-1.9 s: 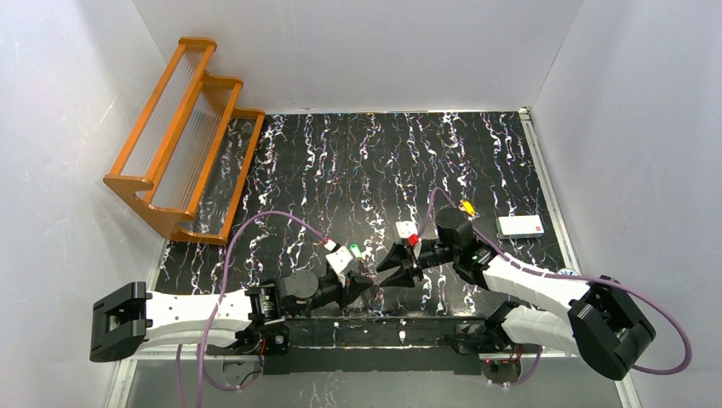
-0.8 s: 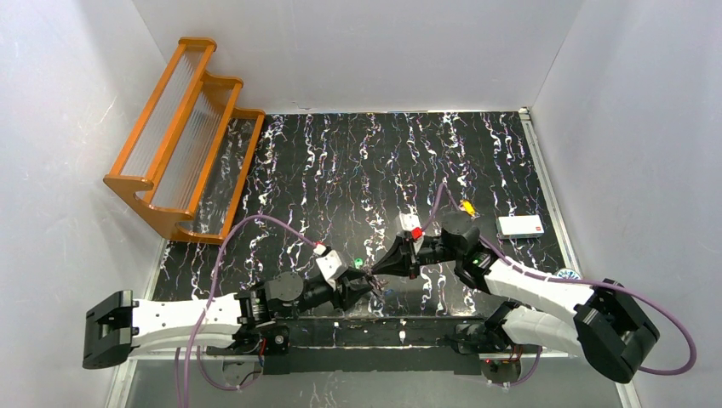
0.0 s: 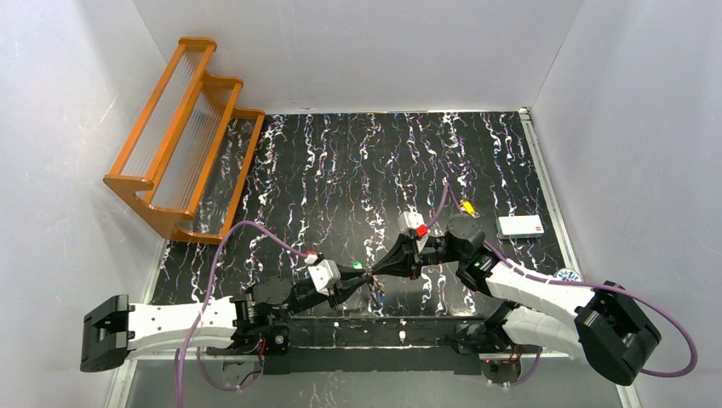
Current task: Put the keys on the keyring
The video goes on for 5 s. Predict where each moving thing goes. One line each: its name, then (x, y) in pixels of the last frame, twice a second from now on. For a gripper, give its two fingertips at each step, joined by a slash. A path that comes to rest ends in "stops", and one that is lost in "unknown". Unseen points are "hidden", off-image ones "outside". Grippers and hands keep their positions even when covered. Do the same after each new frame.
green-tagged key: (359, 267) (359, 267) (359, 267) (361, 267) (360, 267) (360, 268) (364, 263) (356, 262) (346, 261) (340, 260) hidden
robot's right gripper: (371, 270)/(371, 270) (371, 271)/(371, 271) (371, 271)/(371, 271) (371, 271)/(371, 271) (371, 271)/(371, 271) (371, 272)/(371, 272) (371, 283)/(367, 254) (362, 263)/(364, 231) (362, 248)/(374, 225) (372, 239)/(394, 236) (378, 238)/(400, 239)

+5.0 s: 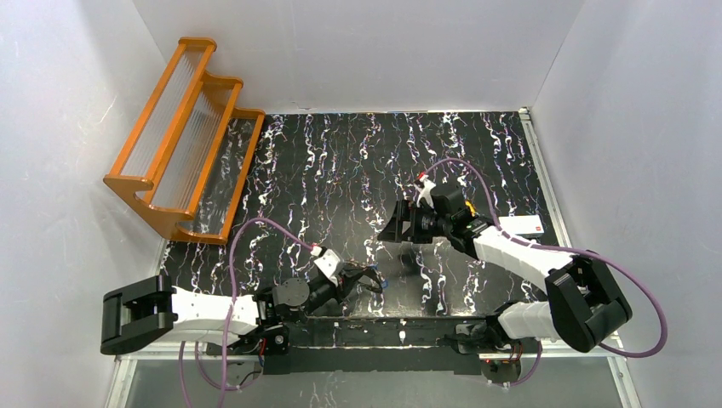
blue-tagged key: (382, 284) (381, 277) (383, 278) (390, 276) (390, 277) (390, 277) (390, 277) (389, 276) (381, 265) (374, 256) (373, 259)
yellow-tagged key: (468, 208) (468, 208) hidden hidden (468, 208) (468, 208) (468, 208) (466, 205) (448, 194) (425, 195) (410, 212)
metal keyring: (368, 271) (369, 264) (369, 265) (375, 264) (376, 265) (376, 265) (376, 265) (375, 264) (369, 256) (364, 248) (364, 248)
robot's left gripper: (365, 269)/(365, 269) (367, 260)/(367, 260) (369, 260)/(369, 260) (377, 261)/(377, 261) (377, 261)/(377, 261) (377, 259)/(377, 259) (377, 259)/(377, 259) (376, 259)/(376, 259) (371, 252)/(371, 252) (350, 225)/(350, 225) (359, 242)/(359, 242)
robot's right gripper: (378, 236)/(400, 237) (376, 240)/(394, 237) (381, 248)/(394, 244) (414, 214)/(436, 217) (446, 190)/(461, 194) (452, 189)/(468, 193) (457, 199)/(468, 201) (465, 198)/(465, 198) (451, 183)/(451, 183) (427, 183)/(427, 183) (410, 207)/(410, 207)

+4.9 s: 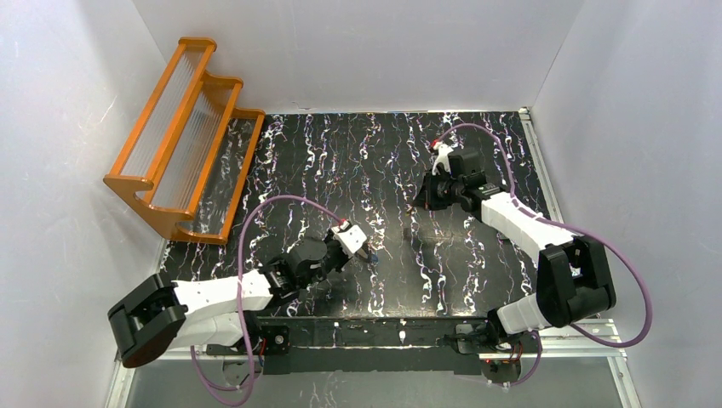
blue-tagged key: (372, 257) (376, 271) (376, 275) stops
yellow-tagged key: (413, 208) (392, 235) (381, 249) (371, 255) (370, 257) (371, 261) (369, 256) (370, 257) (370, 262) (369, 269) (369, 271)
robot's left gripper: (356, 239)/(356, 239) (365, 256)/(365, 256) stops
robot's right gripper: (413, 203)/(413, 203) (392, 229)/(392, 229) (378, 247)/(378, 247) (368, 251)/(368, 251) (367, 254)/(367, 254) (363, 251)/(363, 251) (368, 247)/(368, 247) (369, 246)/(369, 246) (366, 249)/(381, 226) (371, 254)/(385, 225) (369, 255)/(380, 225)

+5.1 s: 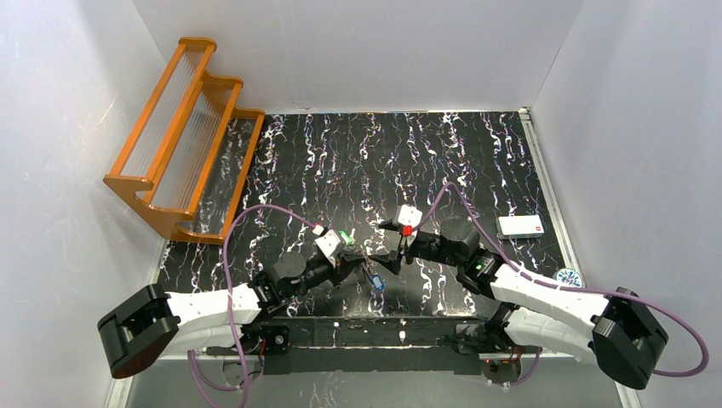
blue-tagged key: (377, 281) (376, 285) (376, 289) (377, 289) (378, 288) (379, 288) (378, 289) (379, 284) (378, 281) (367, 285) (363, 296)
robot's left gripper: (363, 257)/(363, 257) (368, 260)/(368, 260) (370, 263)/(370, 263) (370, 263)/(370, 263) (370, 263)/(370, 263) (370, 263)/(370, 263) (369, 264)/(369, 264) (369, 264)/(369, 264) (360, 247)/(366, 258) (350, 247)/(357, 258) (348, 259)/(353, 268)
robot's right gripper: (368, 255)/(379, 226) (377, 255)/(381, 237) (374, 268)/(375, 249) (372, 265)/(372, 255) (370, 261)/(370, 258) (369, 261)/(369, 254) (368, 263)/(368, 254) (368, 261)/(368, 261) (365, 253)/(365, 253) (366, 254)/(366, 254) (355, 269)/(355, 269)

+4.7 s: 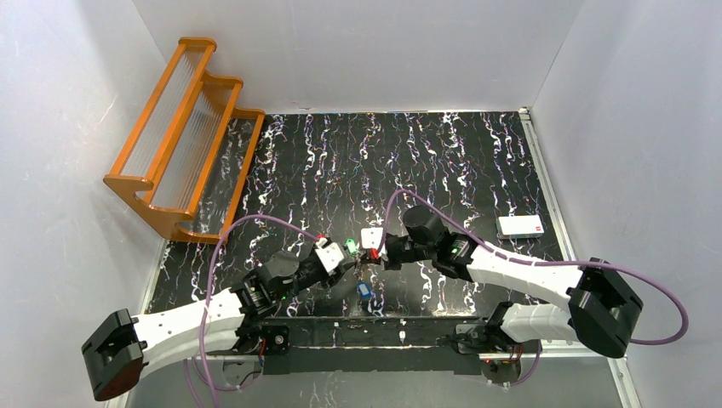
blue-tagged key: (363, 290) (363, 301) (364, 307) (364, 307) (365, 306) (365, 304) (362, 301) (359, 300) (357, 302) (353, 303) (359, 303)
yellow-tagged key: (363, 274) (371, 291) (375, 296) (375, 296) (375, 296) (375, 294) (369, 292) stops
metal keyring: (360, 261) (358, 276) (358, 282) (358, 282) (359, 281) (359, 281) stops
robot's left gripper: (349, 250)/(355, 260) (349, 264)/(352, 272) (352, 273)/(354, 280) (358, 282)/(359, 285) (358, 284)/(359, 287) (359, 284)/(359, 284) (353, 278)/(353, 278) stops
robot's right gripper: (361, 260)/(361, 260) (358, 281)/(358, 281) (359, 287)/(359, 287) (359, 287)/(359, 287) (359, 287)/(359, 287) (359, 286)/(359, 286) (358, 278)/(359, 261) (360, 280)/(360, 268) (358, 274)/(358, 274) (358, 276)/(358, 276) (361, 279)/(363, 260)

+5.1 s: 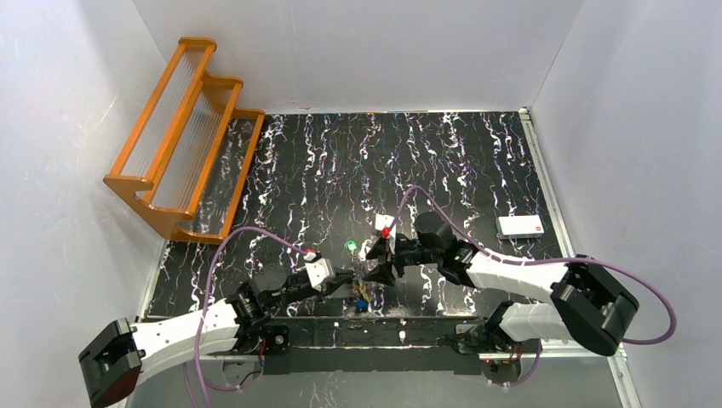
blue-tagged key: (361, 303) (357, 301) (354, 302) (353, 301) (346, 291) (348, 296) (356, 301) (358, 301) (358, 300) (353, 298) (332, 285)
yellow-tagged key: (363, 293) (362, 293) (361, 293) (360, 293) (355, 287) (360, 291) (365, 290) (368, 290) (369, 289) (361, 287) (353, 277)
robot's left gripper: (355, 274)/(355, 274) (356, 274)/(356, 274) (356, 274)/(356, 274) (355, 273)/(356, 274) (349, 259)/(353, 267) (350, 266)/(353, 272) (358, 272)/(358, 274) (356, 272)/(357, 272) (356, 271)/(356, 271) (349, 269)/(349, 269) (350, 260)/(350, 260)
robot's right gripper: (363, 278)/(365, 257) (359, 273)/(359, 261) (358, 279)/(357, 271) (355, 275)/(355, 275) (359, 262)/(359, 262) (359, 273)/(359, 273) (356, 274)/(356, 274) (357, 275)/(357, 275) (357, 277)/(356, 273) (355, 272)/(354, 256) (352, 271)/(352, 262)

